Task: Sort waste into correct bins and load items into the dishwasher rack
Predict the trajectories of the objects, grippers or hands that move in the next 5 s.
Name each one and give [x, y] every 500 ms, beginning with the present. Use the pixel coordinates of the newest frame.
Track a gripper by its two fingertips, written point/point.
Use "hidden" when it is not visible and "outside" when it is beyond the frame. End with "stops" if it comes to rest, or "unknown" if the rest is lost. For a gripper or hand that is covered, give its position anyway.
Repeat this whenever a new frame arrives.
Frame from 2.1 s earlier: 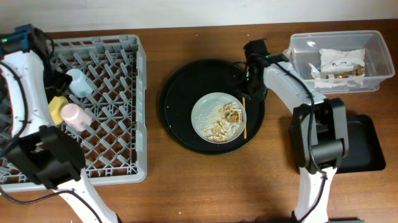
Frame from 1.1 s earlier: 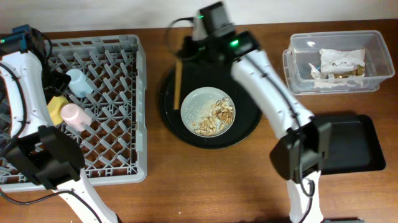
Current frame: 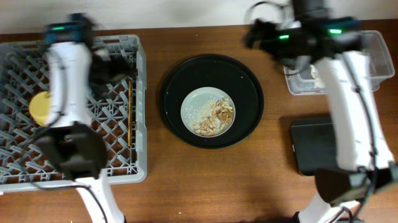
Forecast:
pale grey plate: [208, 111] [208, 111] [208, 111] [208, 111] [208, 111] [208, 111] [234, 106] [270, 99] [320, 95] [335, 106] [338, 113]
rice and food scraps: [213, 116] [213, 116] [213, 116] [213, 116] [213, 116] [213, 116] [241, 110] [277, 103] [317, 103] [333, 114] [339, 122]
robot's left gripper: [111, 97]/[134, 79] [170, 79]/[199, 82] [109, 69]/[135, 59] [38, 96]/[61, 71] stops
robot's right gripper: [246, 41]/[274, 56] [371, 80]/[392, 111] [283, 72]/[310, 76] [174, 101]/[186, 100] [177, 107]/[187, 106] [182, 111]/[182, 111] [197, 102]/[197, 102] [240, 85]/[240, 85] [298, 72]/[298, 72] [314, 83]/[314, 83] [321, 94]/[322, 94]

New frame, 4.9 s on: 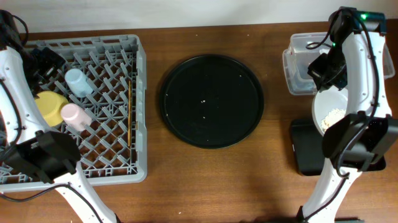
pale grey plate: [338, 112] [337, 118] [336, 125] [335, 132] [338, 131] [343, 123] [346, 115] [342, 105] [221, 69] [186, 70] [151, 71]
rice and food scraps: [338, 121] [341, 126] [344, 133] [344, 140] [343, 143] stops
robot's right gripper: [320, 90]/[321, 90] [323, 98]/[323, 98] [318, 101]/[318, 101] [327, 102]/[327, 102] [344, 105]/[344, 105] [360, 98]/[360, 98] [364, 93]/[364, 93] [358, 81]/[358, 81] [198, 67]/[198, 66] [185, 90]/[185, 90] [125, 37]/[125, 37]

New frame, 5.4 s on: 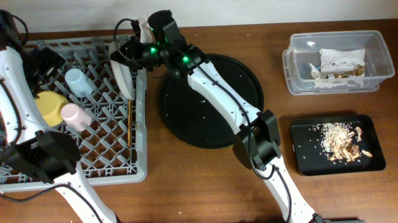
robot's left gripper: [39, 96]/[61, 70] [39, 96]/[61, 71] [39, 96]/[61, 70] [39, 96]/[61, 70] [39, 96]/[61, 70] [39, 96]/[61, 70] [40, 97]/[63, 72] [86, 125]/[118, 116] [95, 148]/[126, 141] [88, 147]/[122, 141] [88, 147]/[122, 141]
robot's right gripper: [112, 58]/[112, 58] [167, 43]/[190, 51] [259, 93]/[302, 88] [323, 149]/[372, 142] [279, 130]/[313, 124] [279, 135]/[310, 132] stops

